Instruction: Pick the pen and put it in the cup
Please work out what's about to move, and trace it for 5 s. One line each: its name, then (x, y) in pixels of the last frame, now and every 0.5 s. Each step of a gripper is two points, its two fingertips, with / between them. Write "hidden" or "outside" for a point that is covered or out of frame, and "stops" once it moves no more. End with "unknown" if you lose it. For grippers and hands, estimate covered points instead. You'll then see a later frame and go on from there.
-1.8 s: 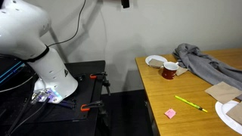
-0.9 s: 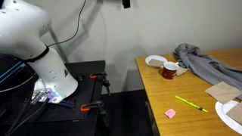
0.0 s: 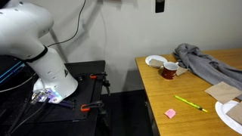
gripper: (162, 12)/(161, 4) (188, 22)/(188, 12) (202, 45)/(207, 33) (203, 68)/(210, 56) (203, 85)/(209, 72) (201, 91)/(204, 79) (194, 99)/(197, 86) (192, 101)/(195, 89) (192, 105)/(195, 92) (194, 107)/(197, 94) (195, 106)/(198, 94)

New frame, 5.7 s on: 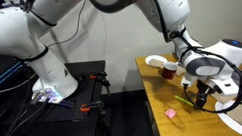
yellow highlighter pen: (191, 104) (191, 104) (192, 101) (194, 95) (199, 84) (204, 77) (205, 70) (201, 63) stops
gripper: (196, 108)/(198, 96) (195, 108)/(196, 100) (196, 105)/(197, 102) (199, 98)/(199, 96) (205, 87)/(204, 85) (212, 80)/(210, 78) (213, 71)/(211, 69) (209, 63)/(206, 61) stops

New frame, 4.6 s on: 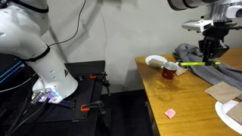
yellow highlighter pen: (200, 63) (202, 62) (198, 58) (194, 53) (189, 50) (185, 46) (179, 41) (174, 41) (172, 45) (172, 46) (175, 43)
gripper: (208, 65)/(206, 63) (210, 62)/(207, 61) (206, 55)/(203, 53) (199, 49)/(196, 48) (192, 46)/(189, 46) (185, 41)/(182, 41) (178, 35)/(176, 36) (173, 37)/(171, 37) (171, 42)/(169, 42) (172, 42)/(170, 43) (175, 40)/(173, 40)

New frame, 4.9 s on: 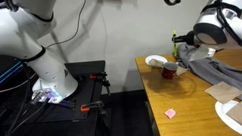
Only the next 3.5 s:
yellow highlighter pen: (175, 43) (173, 45) (171, 50) (169, 55) (167, 60) (170, 64) stops
gripper: (175, 40)/(173, 40) (173, 42)/(171, 43) (171, 47)/(168, 47) (168, 52)/(165, 53) (169, 53)/(163, 54) (174, 52)/(162, 54) (176, 43)/(164, 46) (177, 33)/(163, 34)

